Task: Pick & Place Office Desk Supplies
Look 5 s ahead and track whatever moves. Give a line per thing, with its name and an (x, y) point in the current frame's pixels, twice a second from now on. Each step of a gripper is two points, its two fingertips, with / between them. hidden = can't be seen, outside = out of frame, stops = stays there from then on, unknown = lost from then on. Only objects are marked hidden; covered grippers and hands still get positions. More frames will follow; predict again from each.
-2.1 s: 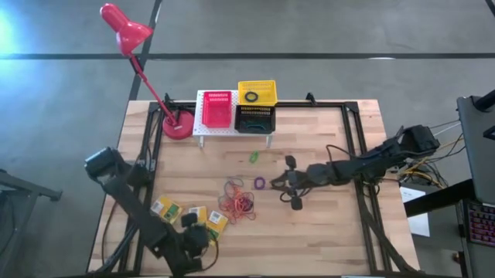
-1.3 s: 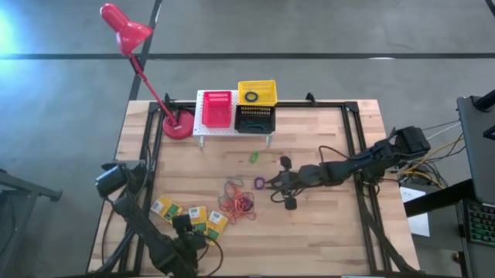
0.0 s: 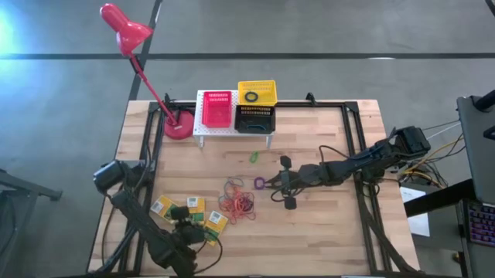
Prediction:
yellow crayon box: (196, 210) (196, 210) (196, 208) (195, 202) (200, 205) (210, 207) (221, 205) (225, 204) (232, 195) (241, 183) (242, 182)
robot's left gripper: (193, 224)/(193, 227) (193, 219)/(195, 229) (196, 215)/(197, 222) (196, 210)/(196, 211) (199, 213)/(199, 214) (211, 209)/(211, 209) (220, 202)/(220, 202) (219, 199)/(220, 203) (214, 195)/(216, 204) (225, 185)/(228, 196) (231, 179)/(234, 193)
robot's right gripper: (265, 187)/(265, 184) (265, 187)/(265, 184) (265, 187)/(265, 184) (265, 187)/(265, 184) (264, 187)/(264, 184) (252, 199)/(250, 191) (235, 211)/(231, 203) (232, 208)/(232, 207) (233, 196)/(233, 195) (245, 188)/(244, 187) (244, 188)/(244, 186)

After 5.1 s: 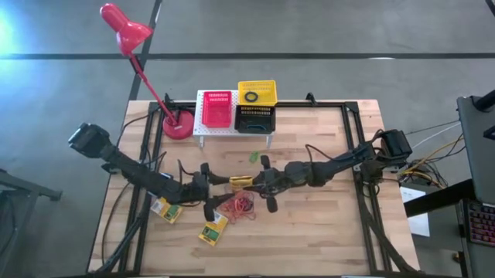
yellow crayon box: (242, 182) (242, 183) (234, 150) (226, 117) (220, 105) (219, 110) (219, 111) (218, 111) (219, 111) stops
robot's left gripper: (233, 181)/(235, 195) (242, 183)/(243, 190) (241, 184)/(242, 186) (229, 128)/(230, 130) (220, 105)/(222, 106) (220, 109)/(221, 110) (215, 108)/(219, 111) (213, 101)/(218, 104) (196, 107)/(200, 110) (190, 108)/(194, 110) (203, 105)/(206, 106)
robot's right gripper: (244, 188)/(243, 186) (244, 188)/(243, 186) (249, 190)/(248, 183) (263, 181)/(263, 173) stops

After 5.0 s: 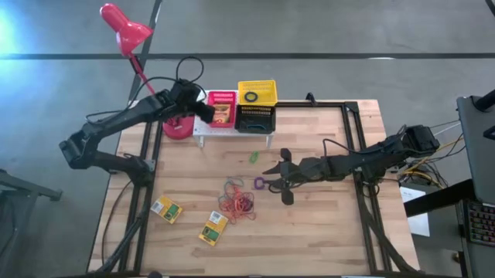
black hair tie: (278, 184) (278, 184) (278, 184) (278, 184) (278, 184) (266, 162) (255, 107) (261, 91) (261, 96) stops
robot's left gripper: (203, 105)/(206, 106) (193, 104)/(196, 105) (201, 140)/(204, 142) (220, 177)/(221, 180) (221, 177)/(222, 179) (221, 177)/(223, 179) (221, 176)/(223, 178) (221, 175)/(223, 177) (221, 175)/(223, 177) (220, 172)/(222, 174) (222, 166)/(223, 169)
robot's right gripper: (263, 181)/(263, 175) (266, 183)/(266, 177) (277, 187)/(277, 179) (281, 187)/(282, 178) (279, 184)/(280, 179) (265, 177)/(265, 176) (257, 93)/(257, 92) (261, 91)/(261, 90) (260, 93)/(263, 89) (260, 124)/(262, 118) (267, 173)/(268, 167)

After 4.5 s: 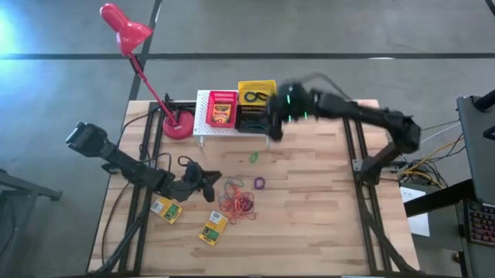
blue rubber band: (234, 182) (234, 182) (234, 182) (234, 182) (234, 182) (234, 182) (235, 180) (237, 175) (237, 175) (239, 168) (242, 150)
robot's left gripper: (220, 172)/(222, 174) (222, 166)/(223, 169) (223, 162)/(225, 164) (223, 178)/(224, 183) (226, 175)/(225, 184) (233, 179)/(232, 187) (235, 182)/(235, 182) (237, 178)/(237, 178) stops
robot's right gripper: (260, 124)/(262, 118) (267, 173)/(268, 167) (269, 178)/(270, 173) (255, 180)/(257, 172) (248, 178)/(250, 172) (249, 178)/(250, 172) (249, 178)/(250, 172) (248, 177)/(248, 169) (245, 177)/(245, 172) (243, 177)/(243, 175) (250, 173)/(250, 173)

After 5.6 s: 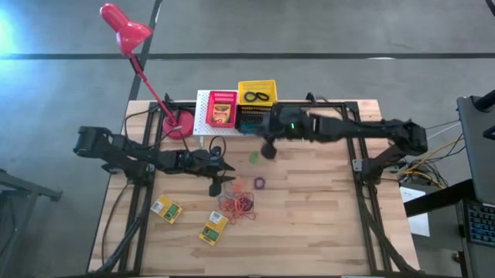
purple hair tie: (259, 183) (259, 183) (259, 183) (259, 183) (259, 183) (259, 183) (259, 183) (260, 183) (267, 178) (263, 143) (256, 104)
blue rubber band: (247, 127) (251, 122) (255, 123) stops
robot's right gripper: (252, 130)/(252, 129) (253, 122)/(253, 122) (256, 118)/(259, 113) (272, 140)/(273, 134) (275, 169)/(275, 165) (263, 181)/(264, 175) (258, 182)/(259, 175) (260, 181)/(261, 178) (267, 175)/(267, 175) (265, 146)/(265, 146) (255, 89)/(255, 89)

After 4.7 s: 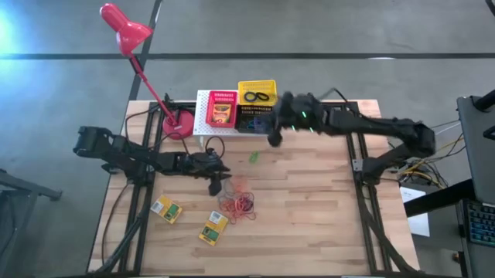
purple hair tie: (259, 122) (254, 92) (260, 97) stops
robot's left gripper: (230, 171)/(232, 176) (231, 167)/(233, 172) (231, 167)/(233, 172) (231, 167)/(233, 172) (231, 177)/(231, 182) (232, 183)/(231, 191) (235, 182)/(235, 189) (234, 184)/(233, 188) (233, 181)/(231, 187) (233, 184)/(233, 184) (235, 168)/(235, 168)
robot's right gripper: (259, 116)/(259, 116) (255, 90)/(255, 90) (264, 92)/(264, 92) (263, 95)/(267, 89) (262, 159)/(263, 154) (259, 175)/(260, 171) (259, 172)/(260, 169) stops

